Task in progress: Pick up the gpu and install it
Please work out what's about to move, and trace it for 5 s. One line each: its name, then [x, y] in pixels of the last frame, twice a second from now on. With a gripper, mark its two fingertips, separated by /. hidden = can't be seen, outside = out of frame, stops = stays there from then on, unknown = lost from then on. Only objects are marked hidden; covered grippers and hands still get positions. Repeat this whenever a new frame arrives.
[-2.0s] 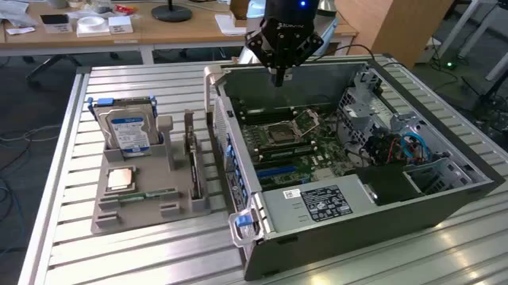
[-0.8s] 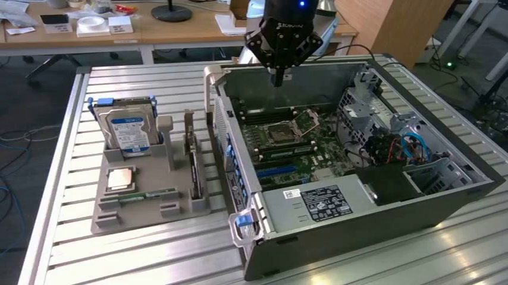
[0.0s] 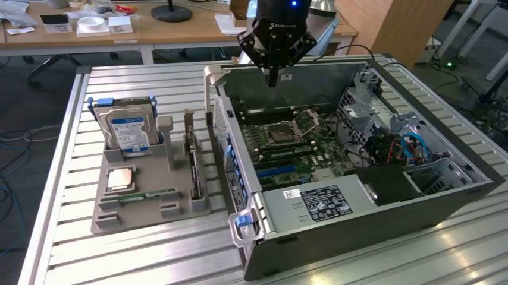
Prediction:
gripper: [224, 86]/[223, 86] [218, 87]/[218, 87] [214, 88]/[214, 88] [210, 88]/[209, 88] [206, 89]/[205, 89] [201, 90]/[201, 90] [197, 90]/[197, 90] [193, 91]/[193, 91] [186, 92]/[185, 92] [177, 94]/[177, 94] [169, 95]/[168, 95]

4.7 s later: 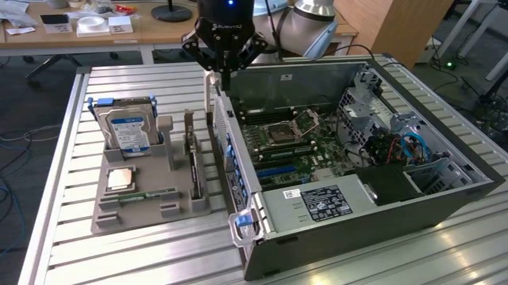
gripper: [174, 94]/[173, 94] [165, 96]/[165, 96] [156, 97]/[156, 97] [148, 99]/[148, 99] [144, 100]/[144, 100] [144, 100]/[144, 100] [144, 100]/[144, 100] [143, 100]/[143, 100] [139, 100]/[139, 100] stops

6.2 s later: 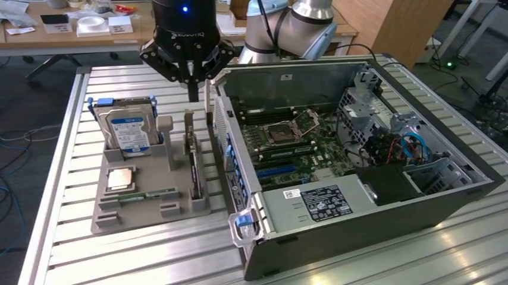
gripper: [140, 110]/[139, 110] [140, 114]/[140, 114] [141, 117]/[140, 117] [141, 120]/[140, 120] [137, 121]/[136, 121] [132, 123]/[132, 123] stops

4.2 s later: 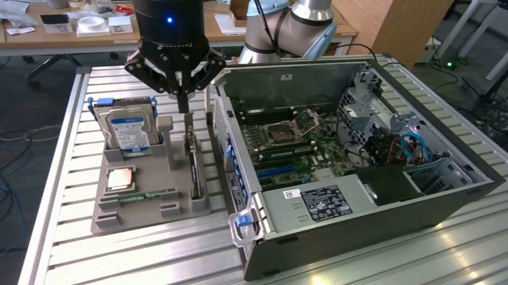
gripper: [129, 125]/[129, 125] [129, 125]/[129, 125] [132, 124]/[126, 125] [139, 123]/[119, 126] [141, 123]/[116, 127] [142, 126]/[118, 130] [143, 130]/[119, 135] [143, 135]/[120, 139] [144, 138]/[121, 142] stops

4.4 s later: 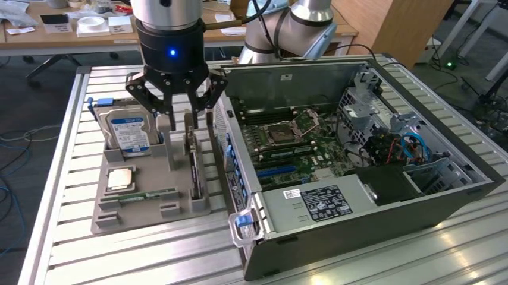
gripper: [144, 139]/[121, 143] [144, 139]/[121, 143] [144, 139]/[121, 143] [145, 141]/[122, 145] [145, 144]/[123, 148] [146, 146]/[124, 150] [146, 146]/[124, 150] [146, 148]/[124, 152] [147, 148]/[125, 152] [147, 150]/[125, 154] [148, 153]/[126, 157]

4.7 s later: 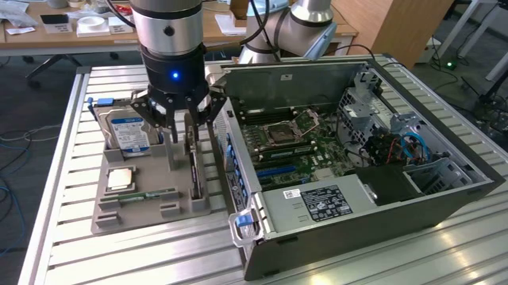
gripper: [147, 151]/[126, 155] [148, 154]/[127, 158] [149, 157]/[128, 161] [149, 159]/[129, 163] [150, 161]/[129, 165] [150, 161]/[129, 165] [151, 161]/[131, 165] [152, 162]/[132, 166] [153, 165]/[133, 169] [154, 167]/[134, 171] [154, 169]/[135, 173]

